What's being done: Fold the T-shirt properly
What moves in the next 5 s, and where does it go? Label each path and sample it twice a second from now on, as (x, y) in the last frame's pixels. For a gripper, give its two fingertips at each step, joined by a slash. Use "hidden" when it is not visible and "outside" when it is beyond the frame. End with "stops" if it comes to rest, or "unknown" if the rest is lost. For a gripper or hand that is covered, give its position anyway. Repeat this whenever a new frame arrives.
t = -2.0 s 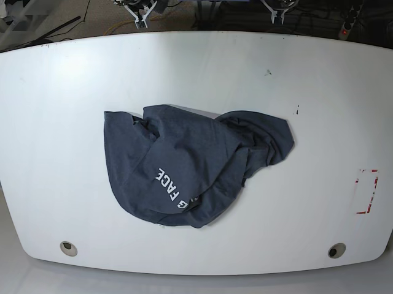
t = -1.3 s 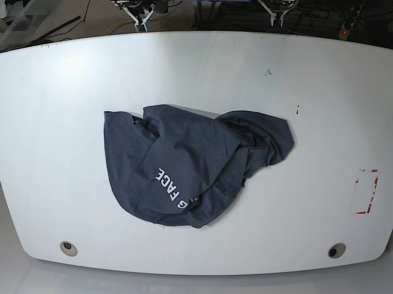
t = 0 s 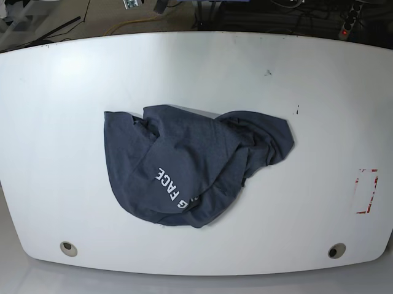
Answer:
dark blue T-shirt: (187, 160) (187, 160) (187, 160) (187, 160) (187, 160) (187, 161) (188, 163) (191, 162) (197, 158) (206, 153) (209, 153)
robot's left gripper: outside (319, 8)/(293, 5) (332, 36)/(296, 35) (331, 83)/(296, 83) (318, 132)/(283, 129) (299, 137)/(267, 131) (292, 141)/(270, 138) (288, 129)/(287, 129) (295, 116)/(295, 116) (311, 106)/(311, 106) (324, 107)/(323, 107)
robot's right gripper: outside outside (129, 39)/(113, 44) (125, 66)/(109, 71) (128, 74)/(112, 78) (127, 78)/(111, 82) (120, 92)/(103, 95) (112, 153)/(97, 154) (113, 180)/(95, 174) (133, 179)/(116, 175) (149, 178)/(145, 177)

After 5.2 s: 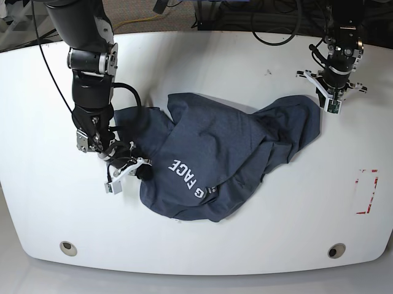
dark blue T-shirt: (210, 153) (200, 152) (201, 149) (201, 149) (203, 151) (209, 158) (233, 183) (214, 263) (202, 202) (198, 155) (195, 132)
robot's left gripper: (326, 109)/(325, 109) (326, 123)/(325, 123) (323, 123)/(295, 114) (320, 129)/(293, 122) (306, 128)/(305, 128) (328, 143)/(327, 143) (364, 210)/(362, 210) outside (367, 189)/(366, 189) (354, 126)/(353, 125) (351, 97)/(350, 96)
robot's right gripper: (147, 177)/(146, 177) (126, 178)/(126, 178) (132, 167)/(131, 167) (133, 166)/(132, 166) (133, 165)/(132, 165) (122, 189)/(121, 190) (92, 258)/(91, 258) outside (68, 213)/(68, 213) (92, 129)/(92, 129) (92, 99)/(91, 99)

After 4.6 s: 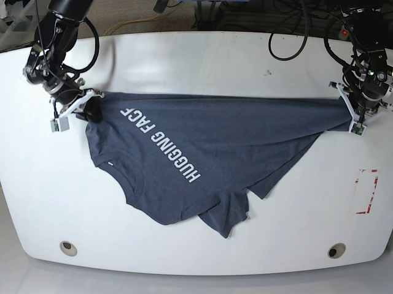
dark blue T-shirt: (198, 148) (194, 129) (197, 121) (199, 117) (199, 117) (199, 117) (199, 117) (199, 117) (201, 142) (222, 205) (248, 266)
robot's left gripper: (357, 117)/(355, 116) (350, 95)/(349, 94) (352, 85)/(350, 85) (350, 83)/(349, 83) (351, 92)/(350, 91) (351, 93)/(350, 93) (351, 93)/(350, 93) (351, 94)/(350, 93) (356, 135)/(355, 135) (383, 226)/(381, 226) outside
robot's right gripper: (95, 120)/(94, 120) (93, 94)/(92, 94) (98, 85)/(83, 84) (112, 140)/(92, 143) (126, 186)/(108, 184) (140, 183)/(121, 183) (164, 180)/(145, 182) (155, 180)/(154, 181) (137, 207)/(137, 207) (105, 281)/(104, 281) outside

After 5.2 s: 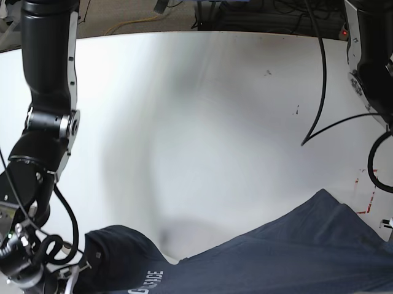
dark blue T-shirt: (246, 268) (233, 194) (226, 140) (224, 132) (224, 130) (224, 133) (223, 131) (221, 129) (220, 129) (216, 131) (209, 133)
robot's left gripper: outside (379, 170)/(378, 169) (370, 110)/(369, 109) (368, 108)/(367, 108) (378, 119)/(370, 116) outside/(373, 138) (387, 138)/(369, 137) (373, 140)/(359, 139) (360, 152)/(342, 140) (360, 132)/(339, 121) (352, 131)/(333, 122)
robot's right gripper: outside (83, 187)/(82, 188) (118, 106)/(118, 106) (124, 78)/(124, 78) (125, 73)/(124, 73) (125, 73)/(125, 73) (125, 71)/(125, 72) (126, 68)/(126, 68) (126, 70)/(125, 70) (117, 75)/(116, 76) (104, 79)/(99, 81)

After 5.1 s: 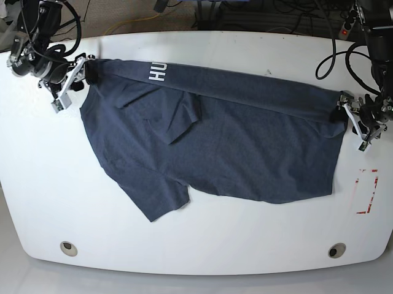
dark blue T-shirt: (208, 133) (218, 130) (220, 129) (220, 129) (220, 129) (221, 129) (221, 130) (223, 130) (224, 129) (225, 128) (215, 115)
robot's left gripper: (353, 131)/(333, 122) (368, 127)/(348, 119) (359, 122)/(338, 112) (353, 109)/(333, 99) (353, 108)/(333, 98) (353, 108)/(333, 98) (355, 107)/(334, 97) (359, 107)/(339, 98) (358, 108)/(337, 99) (358, 101)/(337, 92) (351, 79)/(333, 69)
robot's right gripper: (97, 83)/(86, 87) (94, 93)/(76, 100) (146, 118)/(127, 129) (175, 126)/(158, 136) (179, 129)/(172, 133) (172, 143)/(172, 144) (176, 156)/(176, 157) (161, 145)/(142, 156) (114, 97)/(94, 104) (115, 78)/(104, 82) (94, 70)/(93, 71)

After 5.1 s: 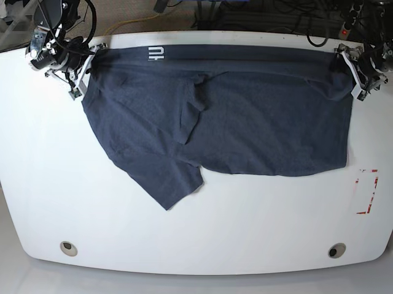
dark blue T-shirt: (214, 113) (214, 112) (214, 112) (214, 112) (214, 112) (214, 112) (214, 112) (214, 113) (217, 118) (218, 104) (218, 91)
robot's left gripper: (349, 76)/(330, 66) (367, 88)/(340, 77) (382, 121)/(355, 115) (382, 139)/(357, 137) (366, 151)/(340, 148) (365, 159)/(341, 164) (348, 162)/(325, 167) (337, 166)/(336, 166) (345, 167)/(344, 167) (339, 146)/(339, 146) (349, 120)/(348, 120)
robot's right gripper: (93, 69)/(90, 70) (99, 78)/(77, 88) (102, 119)/(80, 126) (107, 164)/(88, 165) (120, 171)/(103, 169) (147, 171)/(132, 172) (141, 169)/(139, 169) (137, 170)/(136, 170) (118, 177)/(117, 177) (98, 145)/(97, 145) (110, 92)/(109, 92)

